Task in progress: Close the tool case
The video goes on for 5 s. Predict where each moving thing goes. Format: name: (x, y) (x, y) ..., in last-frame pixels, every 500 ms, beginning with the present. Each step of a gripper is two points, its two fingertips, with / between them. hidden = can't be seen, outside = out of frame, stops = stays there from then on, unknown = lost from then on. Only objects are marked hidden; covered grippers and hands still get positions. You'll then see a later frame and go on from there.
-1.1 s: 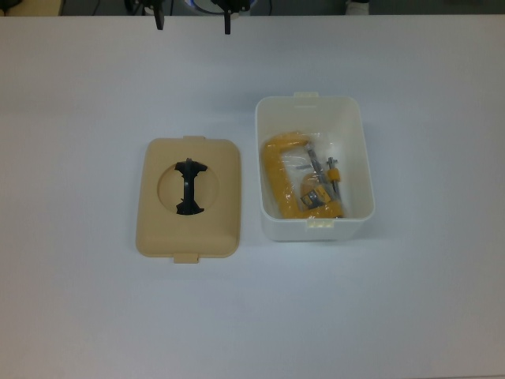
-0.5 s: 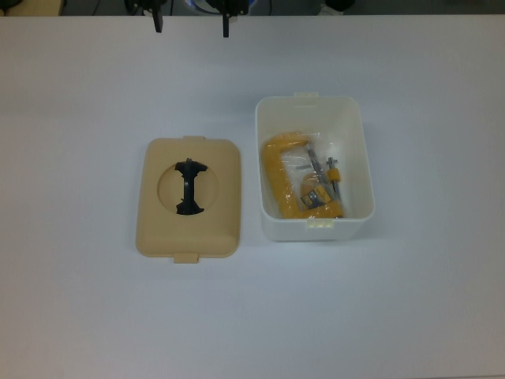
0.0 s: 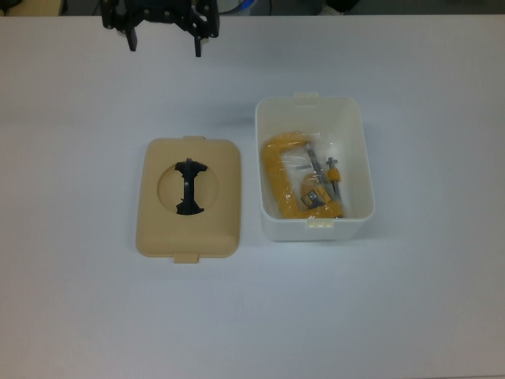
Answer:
tan case lid with black handle: (189, 197) (189, 197) (189, 197) (189, 197) (189, 197) (190, 197) (192, 197) (166, 179) (141, 146) (206, 147) (268, 146)
gripper: (137, 48)/(196, 54) (132, 100)/(190, 103) (146, 139)/(198, 139) (158, 160)/(206, 160) (173, 168)/(198, 167) (184, 182)/(196, 181) (193, 185)/(199, 185) (163, 157)/(169, 157) (122, 114)/(129, 115) (206, 120)/(213, 121) (278, 121)/(285, 122)

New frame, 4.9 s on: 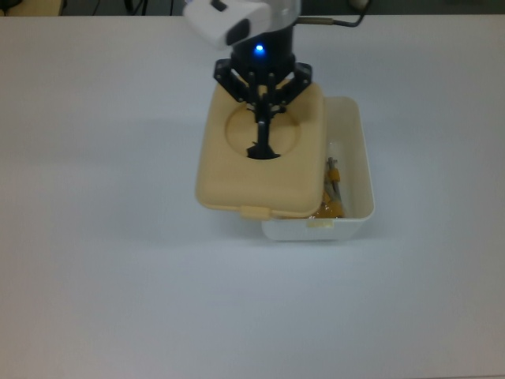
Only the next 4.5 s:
tan case lid with black handle: (262, 146) (289, 147) (306, 147) stops
gripper: (263, 120)/(269, 120) (308, 126)/(315, 126) (303, 128)/(309, 128) (313, 128)/(320, 128) (305, 132)/(323, 133) (284, 127)/(334, 129) (219, 80)/(278, 88) (167, 7)/(230, 17) (158, 10)/(220, 14) (159, 14)/(220, 18)

